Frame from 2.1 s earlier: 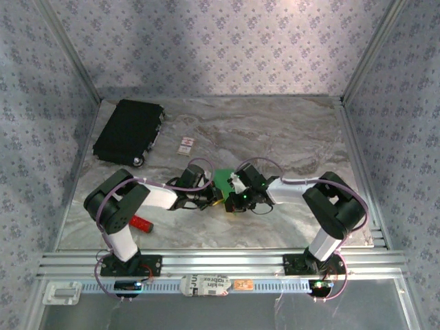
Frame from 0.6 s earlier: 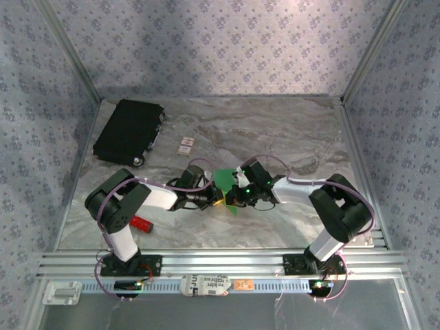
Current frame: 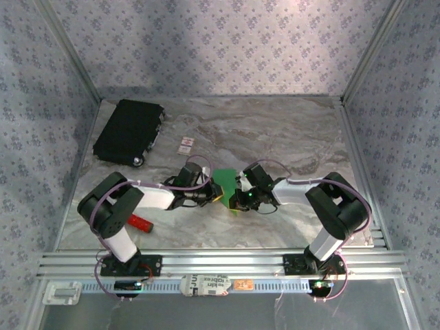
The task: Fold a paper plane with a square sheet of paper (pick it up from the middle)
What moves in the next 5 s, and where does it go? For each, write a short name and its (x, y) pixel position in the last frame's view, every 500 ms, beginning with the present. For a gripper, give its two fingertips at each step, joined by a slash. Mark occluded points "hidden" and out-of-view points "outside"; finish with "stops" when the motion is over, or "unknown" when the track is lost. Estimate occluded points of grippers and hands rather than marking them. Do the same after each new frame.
robot's left gripper: (224, 194)/(224, 194) (222, 196)/(222, 196) (212, 188)/(212, 188) (214, 185)/(214, 185) (222, 194)/(222, 193) stops
robot's right gripper: (229, 208)/(230, 208) (230, 208)/(230, 208) (231, 208)/(231, 208) (232, 208)/(232, 208) (233, 208)/(233, 209) (224, 199)/(224, 199) (226, 205)/(226, 205) (223, 202)/(223, 202) (230, 207)/(230, 207) (238, 213)/(238, 213) (243, 213)/(243, 213)

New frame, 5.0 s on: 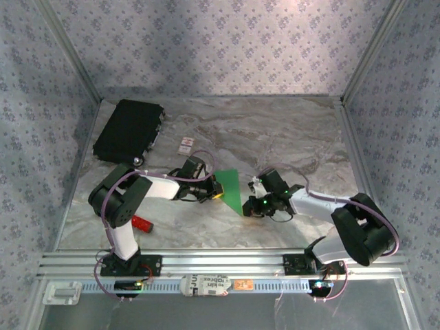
robot's left gripper: (223, 193)/(223, 193) (223, 193)/(223, 193) (224, 192)/(226, 191) (224, 195)/(224, 195) (210, 190)/(211, 189) (212, 191)/(215, 189) (211, 192)/(215, 189) (211, 192)/(216, 189) (210, 191)/(217, 185) (215, 188)/(222, 181) (221, 181)/(224, 178)
robot's right gripper: (243, 214)/(243, 214) (235, 209)/(236, 209) (236, 209)/(236, 209) (236, 209)/(236, 209) (236, 208)/(237, 208) (242, 195)/(247, 196) (237, 190)/(242, 192) (238, 190)/(239, 191) (240, 187)/(240, 187) (241, 186)/(241, 186) (242, 187)/(247, 188)

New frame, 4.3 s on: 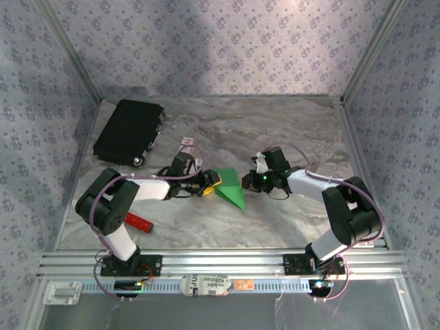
robot's left gripper: (214, 188)/(221, 181) (221, 183)/(223, 179) (222, 180)/(224, 178) (223, 180)/(224, 178) (223, 180)/(224, 178) (223, 180)/(224, 178) (223, 180)/(224, 178) (223, 180)/(224, 178) (222, 180)/(225, 175) (217, 178)/(224, 170) (217, 178)/(222, 172)
robot's right gripper: (241, 186)/(241, 186) (241, 188)/(244, 188) (235, 194)/(244, 191) (234, 202)/(242, 196) (231, 205)/(239, 198) (234, 204)/(241, 198) (236, 202)/(240, 199) (237, 201)/(238, 200) (237, 201)/(238, 200) stops

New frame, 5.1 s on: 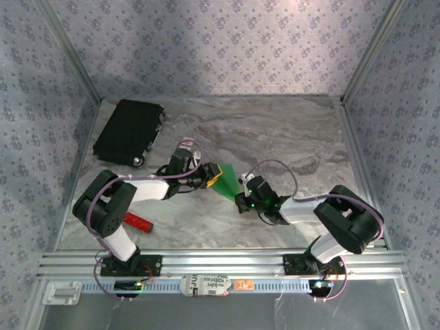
robot's left gripper: (217, 178)/(222, 172) (220, 178)/(222, 176) (227, 185)/(229, 184) (231, 182)/(233, 180) stops

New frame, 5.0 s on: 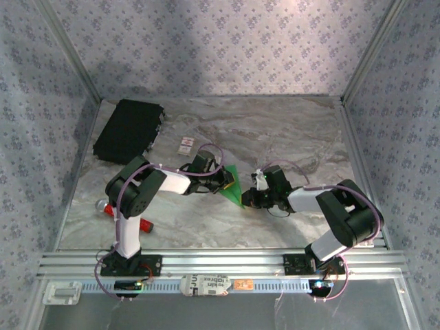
robot's right gripper: (240, 202)/(240, 202) (240, 204)/(242, 204) (242, 204)/(243, 205) (242, 205)/(244, 205) (244, 207)/(244, 207) (245, 209)/(245, 209) (246, 210)/(247, 210) (247, 212)/(248, 212) (246, 202)/(246, 203) (231, 198)/(231, 198) (235, 200)/(235, 200)

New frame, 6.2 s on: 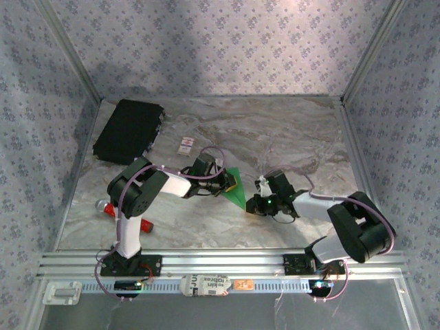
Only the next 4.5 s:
robot's left gripper: (236, 184)/(236, 184) (235, 183)/(235, 183) (235, 183)/(235, 183) (234, 183)/(235, 182) (233, 183)/(233, 183) (235, 186)/(235, 186) (230, 180)/(231, 179) (227, 174)/(228, 174) (222, 169)/(223, 168) (217, 164)/(218, 163)
robot's right gripper: (245, 210)/(246, 210) (239, 195)/(239, 195) (232, 191)/(232, 191) (235, 194)/(235, 194) (235, 194)/(235, 194) (236, 194)/(236, 194) stops

